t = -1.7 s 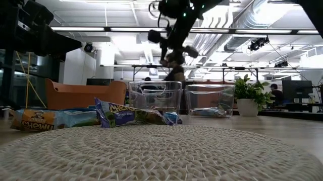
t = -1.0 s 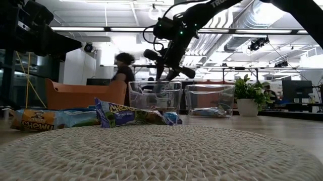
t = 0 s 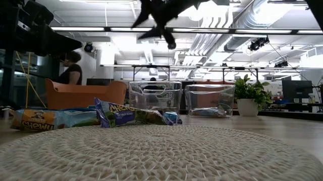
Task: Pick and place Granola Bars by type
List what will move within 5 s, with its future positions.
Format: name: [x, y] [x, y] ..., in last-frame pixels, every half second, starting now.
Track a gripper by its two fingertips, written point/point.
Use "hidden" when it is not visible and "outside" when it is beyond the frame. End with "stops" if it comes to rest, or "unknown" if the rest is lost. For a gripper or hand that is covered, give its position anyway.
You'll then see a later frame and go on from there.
robot's right gripper: [130, 29]/[137, 37] outside/[133, 0] outside [123, 45]/[136, 54] [120, 98]/[135, 103] [110, 91]/[125, 99] [113, 94]/[131, 101] [112, 105]/[133, 112] [113, 106]/[133, 110] [108, 125]/[129, 127] [111, 133]/[131, 130]

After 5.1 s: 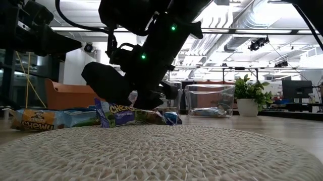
orange and blue granola bar: hidden hidden hidden hidden [140, 106] [121, 61] [107, 11] hidden [169, 4] [201, 30] [207, 75]
robot's right gripper: [111, 133]/[131, 129] [114, 139]/[132, 135] [118, 138]/[132, 136] [125, 138]/[133, 138] [129, 121]/[134, 120] [113, 72]/[118, 73] [99, 13]/[104, 17] outside [164, 11]/[168, 12] [197, 35]/[200, 35] [206, 80]/[209, 79]

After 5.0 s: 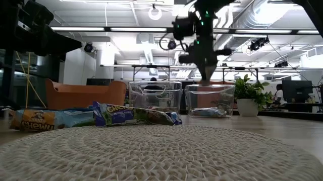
orange and blue granola bar: [207, 75] [206, 87] [215, 107] stops
robot's right gripper: [206, 80]/[209, 79] [203, 94]/[206, 93] [201, 94]/[207, 93] [197, 89]/[203, 89] [181, 67]/[187, 68] [166, 43]/[172, 46] [136, 10]/[142, 17] outside outside outside outside

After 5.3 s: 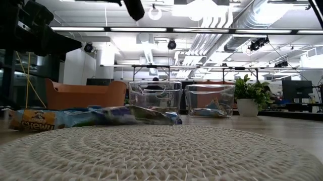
orange and blue Chewy granola bar: [54, 120] [52, 120] [52, 120] [52, 120] [52, 120] [52, 120] [52, 121] [51, 121] [51, 121] [51, 121] [45, 124]
red and blue granola bar: [71, 115] [71, 115] [71, 115] [71, 115] [71, 115] [71, 115] [71, 115] [71, 116] [71, 116] [70, 116] [51, 106]
robot's right gripper: outside [65, 34]/[78, 44] [76, 67]/[94, 75] [73, 95]/[93, 99] [72, 103]/[93, 106] [68, 107]/[90, 109] [61, 122]/[86, 124] [67, 128]/[89, 128] [73, 130]/[88, 129] [70, 129]/[81, 129] [55, 110]/[65, 111]

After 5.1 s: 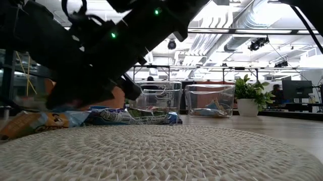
red and blue granola bar: [46, 104] [16, 53] hidden hidden [145, 15] [151, 42] [157, 69] [161, 93] [160, 101] [159, 106] [159, 106]
robot's right gripper: [50, 106]/[60, 108] outside/[8, 57] outside outside [142, 28]/[146, 30] [157, 63]/[161, 64] [160, 78]/[164, 79] [158, 89]/[163, 90] [156, 88]/[164, 90] [147, 69]/[155, 73] [129, 19]/[134, 28]

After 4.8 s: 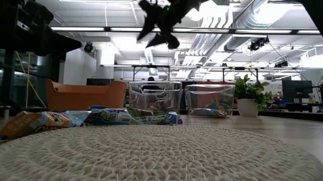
orange and blue Chewy granola bar: [42, 124] [42, 124] [42, 124] [42, 124] [42, 124] [42, 124] [42, 124] [42, 124] [42, 124] [38, 120] [31, 112]
purple and green Chewy granola bar: [127, 117] [127, 117] [127, 117] [127, 117] [127, 117] [127, 117] [126, 117] [122, 118] [117, 118] [110, 118] [99, 119]
robot's right gripper: [137, 41]/[143, 48] outside outside outside [57, 47]/[78, 66] [73, 73]/[102, 93] [80, 96]/[109, 113] [70, 113]/[101, 130] [66, 112]/[93, 128] [72, 116]/[88, 125] [72, 114]/[78, 118]

